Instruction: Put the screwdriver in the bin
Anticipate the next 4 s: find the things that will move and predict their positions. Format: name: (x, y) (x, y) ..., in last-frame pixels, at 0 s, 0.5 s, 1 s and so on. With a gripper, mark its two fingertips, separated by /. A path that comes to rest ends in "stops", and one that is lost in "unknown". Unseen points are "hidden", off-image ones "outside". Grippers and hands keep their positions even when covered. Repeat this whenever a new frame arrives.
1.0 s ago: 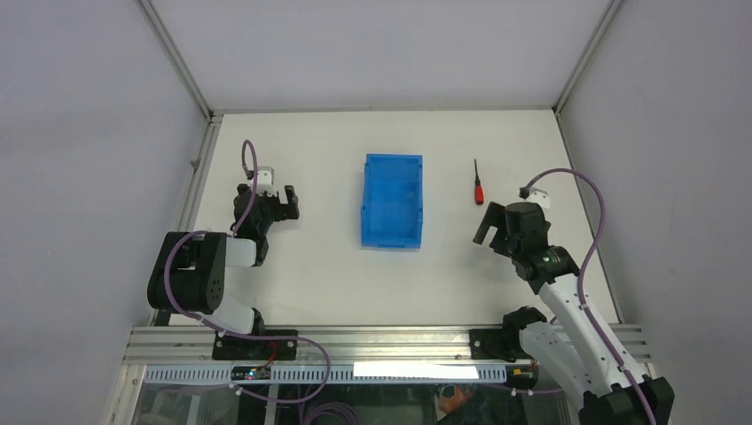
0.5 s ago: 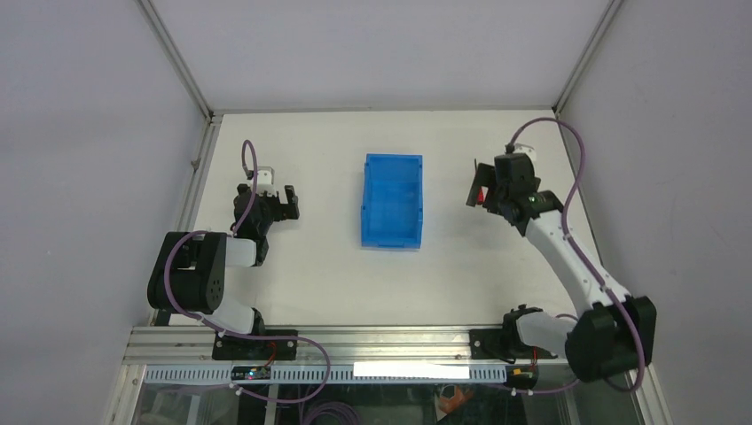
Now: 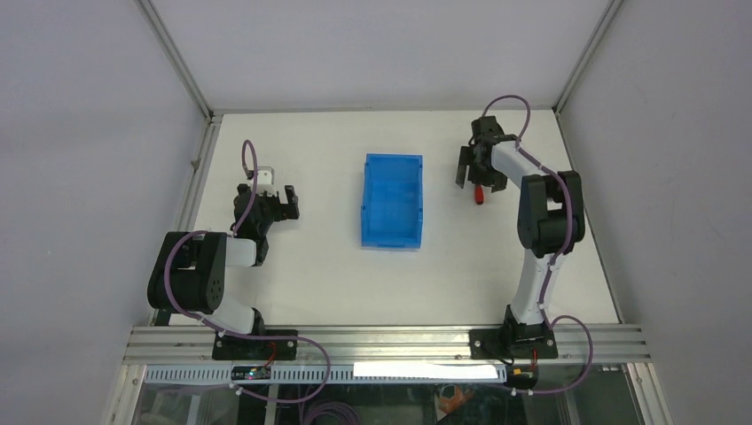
red-handled screwdriver: (478, 183) (477, 184) (484, 152) (441, 169) (403, 195) (389, 210) stops
robot's right gripper: (465, 186)/(492, 190) (478, 193)/(480, 193) (485, 159)/(488, 159) (413, 158)/(417, 157) (394, 198)/(397, 197) (387, 219)/(398, 217) (379, 185)/(410, 179) (468, 169)/(505, 173) unknown

